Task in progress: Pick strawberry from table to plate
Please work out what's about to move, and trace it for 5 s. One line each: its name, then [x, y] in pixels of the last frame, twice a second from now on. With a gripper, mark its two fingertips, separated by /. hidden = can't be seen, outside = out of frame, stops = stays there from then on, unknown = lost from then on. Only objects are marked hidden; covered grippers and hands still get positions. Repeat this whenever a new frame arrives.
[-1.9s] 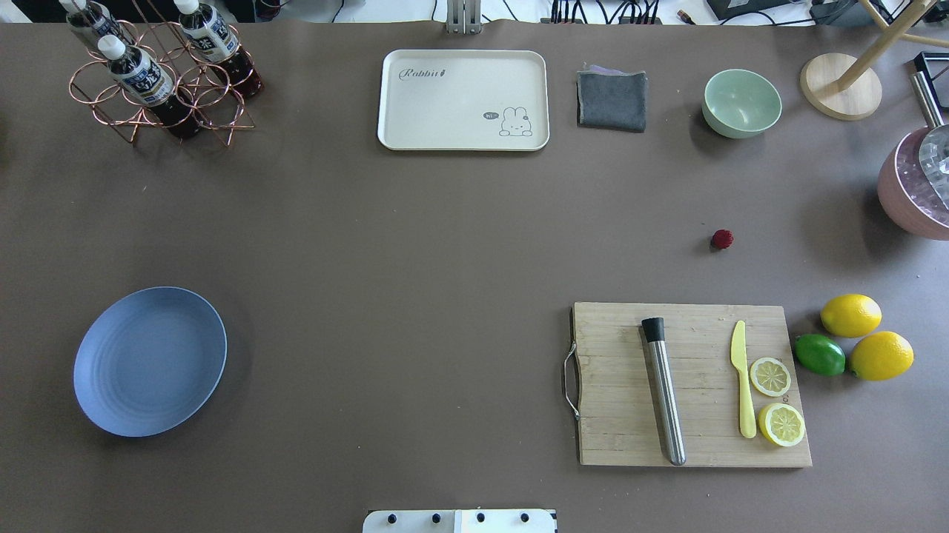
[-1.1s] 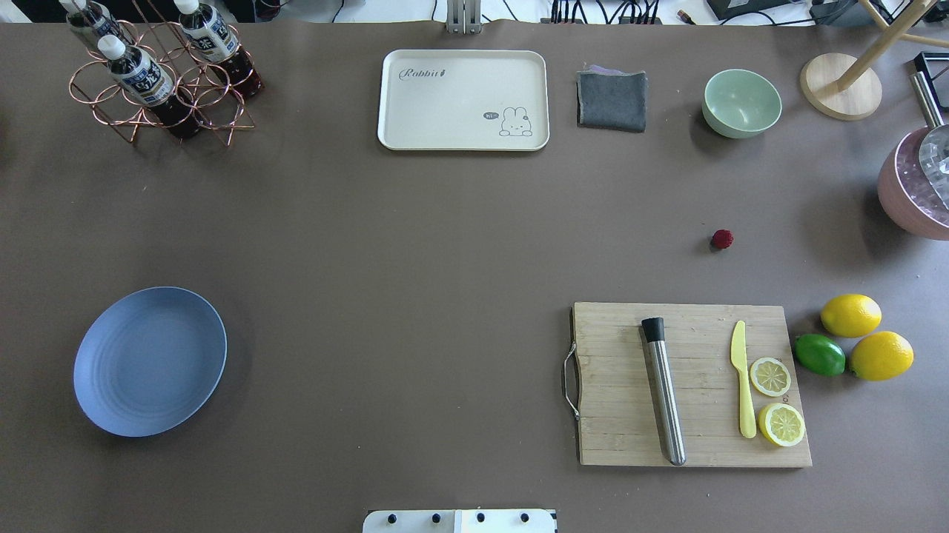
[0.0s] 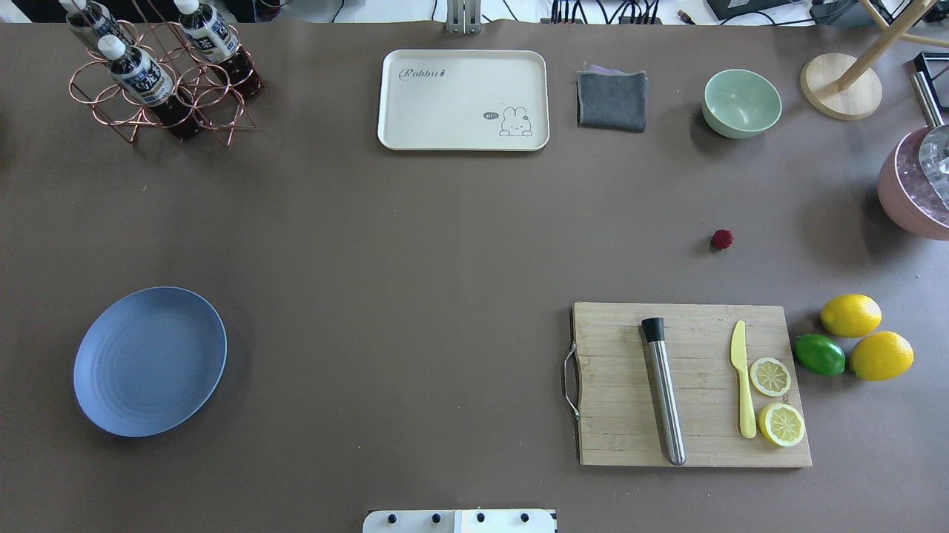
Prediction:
blue plate: [150, 361] [150, 361] [150, 361] [150, 361] [150, 361] [150, 361] [159, 363] [192, 350] [333, 289] [426, 277] [469, 271]
robot's left gripper: outside outside outside [10, 261]/[50, 277] [71, 310]/[108, 323] [88, 323]/[116, 336] [112, 333]/[116, 335] [178, 306]/[180, 306] [322, 267]/[324, 266] [400, 267]/[402, 267] [401, 260]/[408, 260]

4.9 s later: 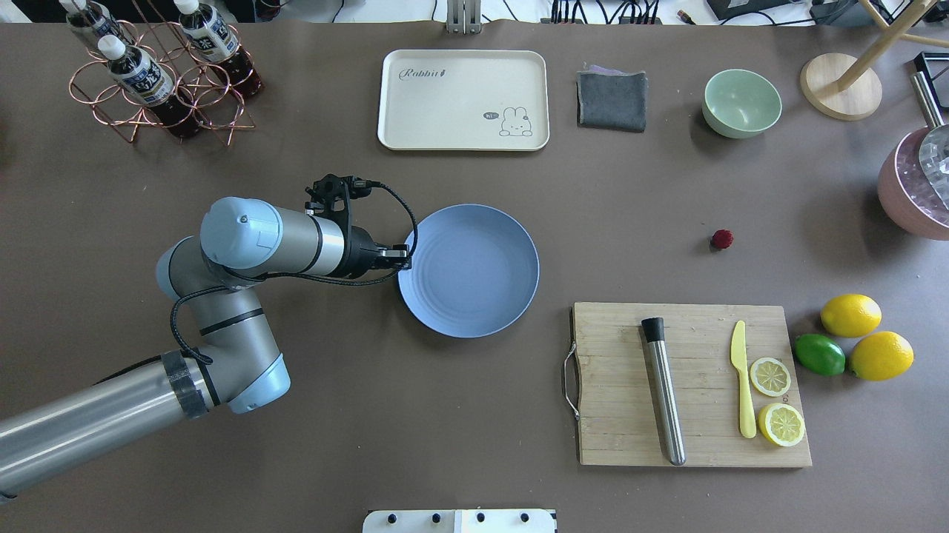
robot's left gripper: [406, 263]/[408, 263] [350, 236]/[382, 235] [202, 180]/[240, 189] [25, 150]/[62, 174] outside outside outside outside outside outside outside
robot's right gripper: outside outside outside [864, 173]/[925, 177] [821, 177]/[881, 180] [768, 190]/[825, 191] [721, 213]/[775, 215] [707, 219]/[758, 221] [705, 227]/[756, 231] [703, 231]/[747, 236] [701, 236]/[744, 240]

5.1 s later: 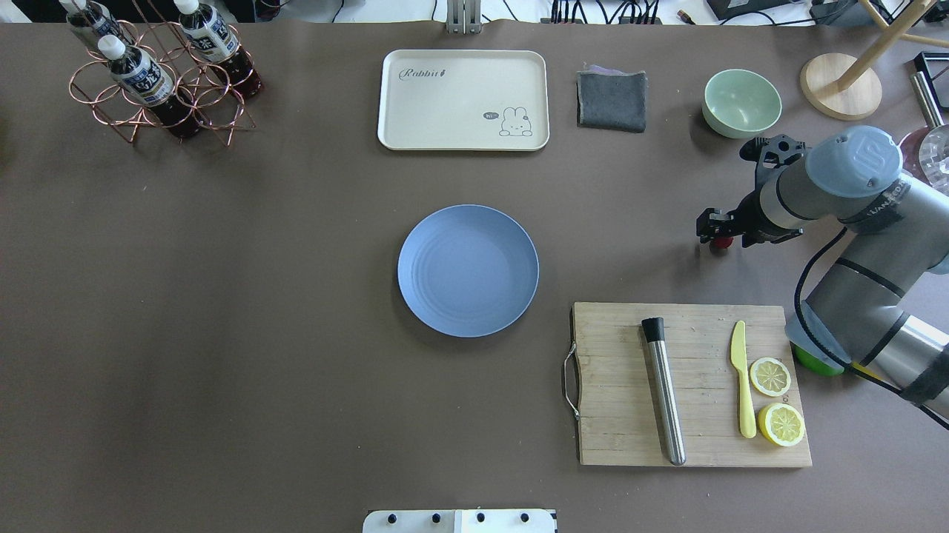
red strawberry: [722, 240] [701, 229] [679, 217] [594, 223] hidden hidden hidden hidden hidden [463, 264] [463, 264]
robot's right gripper: [701, 237]/[742, 241] [708, 239]/[726, 241] [681, 222]/[699, 225] [586, 220]/[605, 226] [488, 265]/[506, 269] [463, 269]/[482, 273] [457, 263]/[475, 267] [455, 264]/[474, 268] [455, 262]/[475, 269] [460, 246]/[511, 262] [557, 211]/[618, 216]

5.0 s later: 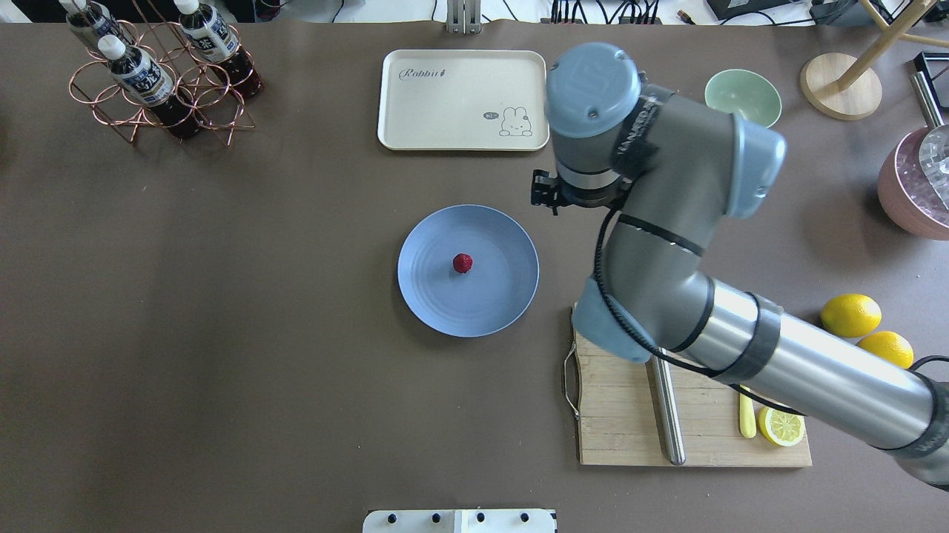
robot's right gripper: [558, 211]/[620, 215] [709, 186]/[778, 177] [899, 183]/outside outside outside stops

